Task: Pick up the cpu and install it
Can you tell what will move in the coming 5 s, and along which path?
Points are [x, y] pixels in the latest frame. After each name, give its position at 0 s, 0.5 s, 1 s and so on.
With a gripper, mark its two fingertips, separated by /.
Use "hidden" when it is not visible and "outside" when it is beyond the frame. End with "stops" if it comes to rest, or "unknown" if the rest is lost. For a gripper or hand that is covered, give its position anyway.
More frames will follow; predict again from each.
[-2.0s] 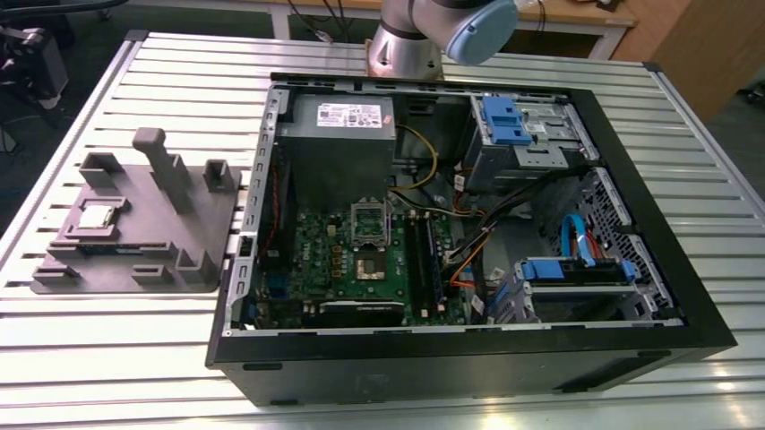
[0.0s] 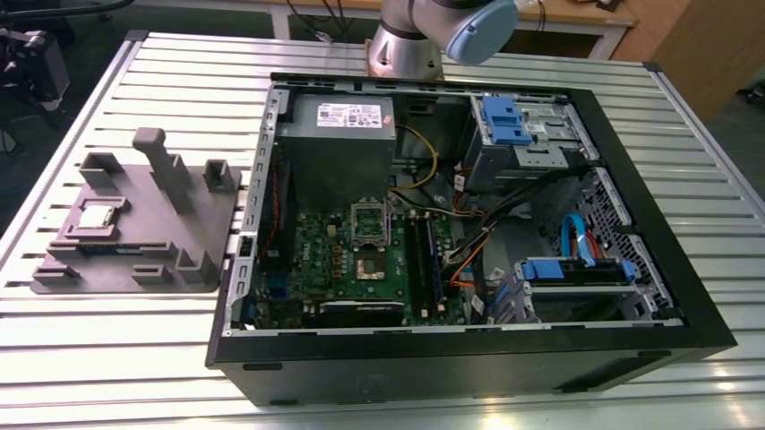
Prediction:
gripper: [63, 139]/[14, 139] [64, 141]/[15, 141] [65, 143]/[17, 143] [65, 144]/[17, 144] [67, 145]/[19, 146] [68, 146]/[20, 147] [68, 147]/[21, 148] stops

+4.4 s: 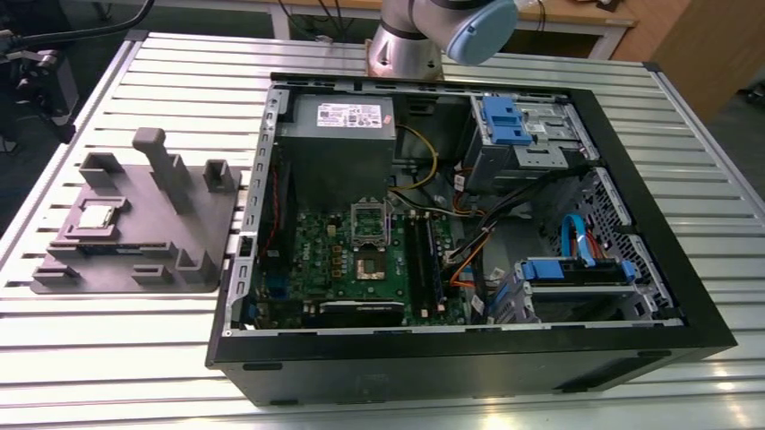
gripper: [72, 151]/[24, 152] [72, 151]/[24, 152] [72, 152]/[25, 152] [74, 154]/[27, 155] [75, 156]/[29, 157] [76, 157]/[30, 158] [76, 159]/[30, 159] [77, 159]/[31, 160] [77, 161]/[31, 162] stops

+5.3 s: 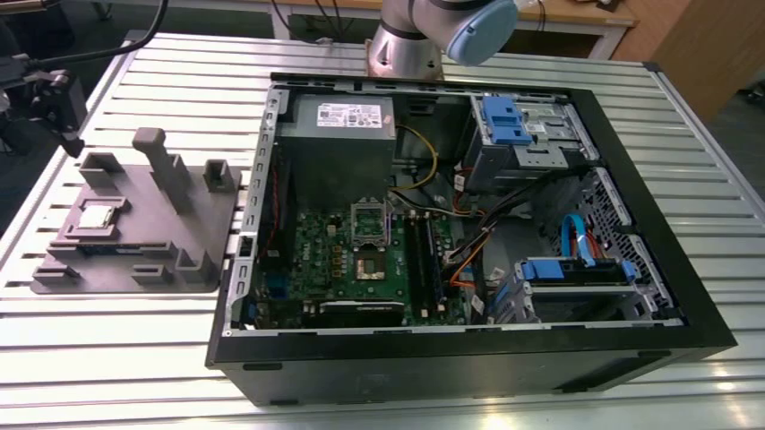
gripper: [81, 165]/[35, 166] [81, 167]/[36, 167] [81, 170]/[36, 171] [82, 175]/[37, 176] [85, 178]/[40, 179] [87, 181]/[43, 183] [92, 184]/[42, 186] [95, 191]/[45, 193] [98, 195]/[49, 198] stops

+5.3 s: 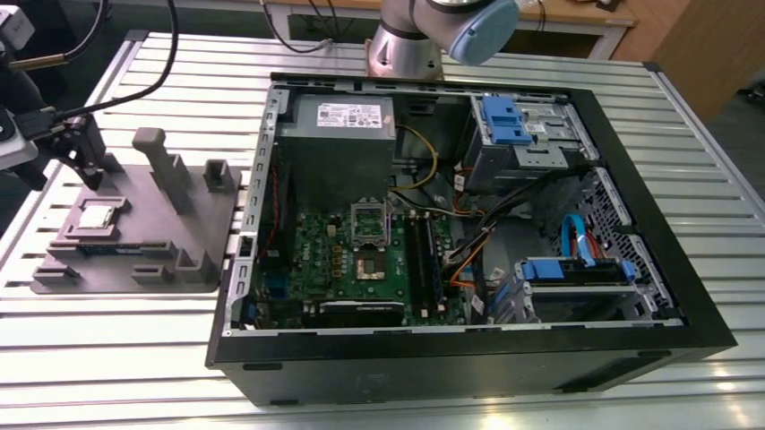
gripper: [100, 197]/[51, 200] [102, 200]/[53, 202] [103, 202]/[55, 204] [103, 202]/[55, 204] [104, 203]/[56, 205] [107, 206]/[59, 208] [110, 210]/[63, 213] [113, 214]/[67, 216] [113, 214]/[66, 217] [117, 215]/[65, 218] [120, 219]/[70, 222]

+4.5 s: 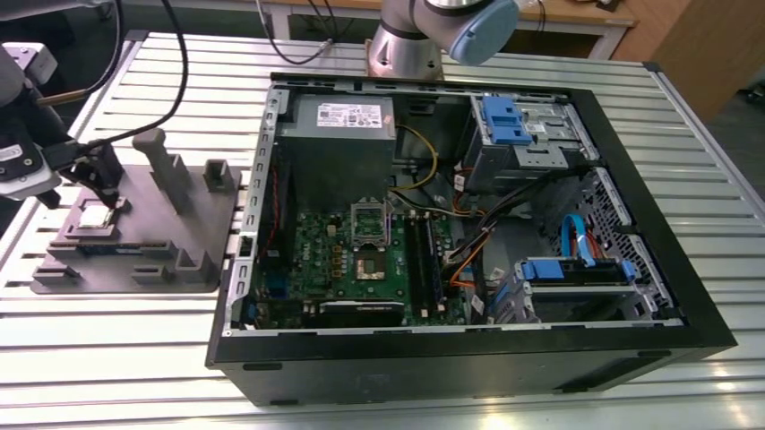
gripper: [117, 215]/[65, 218] [120, 219]/[70, 222] [123, 222]/[74, 224] [125, 223]/[76, 225] [126, 225]/[77, 227] [127, 226]/[79, 228] [128, 227]/[80, 229] [126, 228]/[84, 230] [126, 228]/[84, 230] [124, 229]/[87, 230] [121, 229]/[90, 231]

